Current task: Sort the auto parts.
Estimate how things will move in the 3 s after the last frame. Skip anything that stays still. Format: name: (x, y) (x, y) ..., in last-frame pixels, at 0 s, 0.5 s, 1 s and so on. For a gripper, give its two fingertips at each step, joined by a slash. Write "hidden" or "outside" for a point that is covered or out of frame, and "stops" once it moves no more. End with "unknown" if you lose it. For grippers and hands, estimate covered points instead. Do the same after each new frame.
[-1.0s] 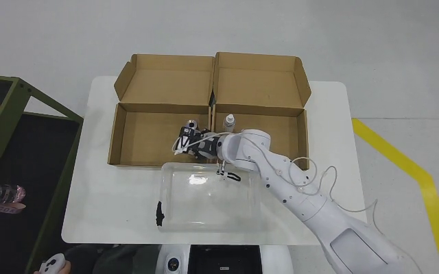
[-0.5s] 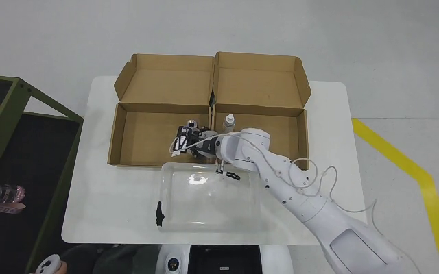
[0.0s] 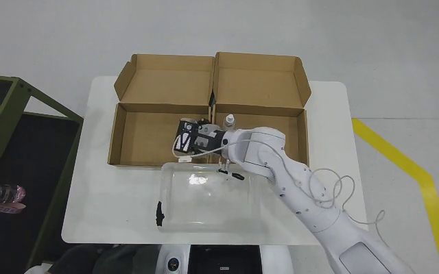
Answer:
robot's right gripper: (178, 145)/(186, 120) (197, 156)/(209, 125) (238, 160)/(260, 129) (277, 161)/(312, 136) (305, 167)/(352, 147) (309, 168)/(357, 147) (309, 168)/(357, 147)

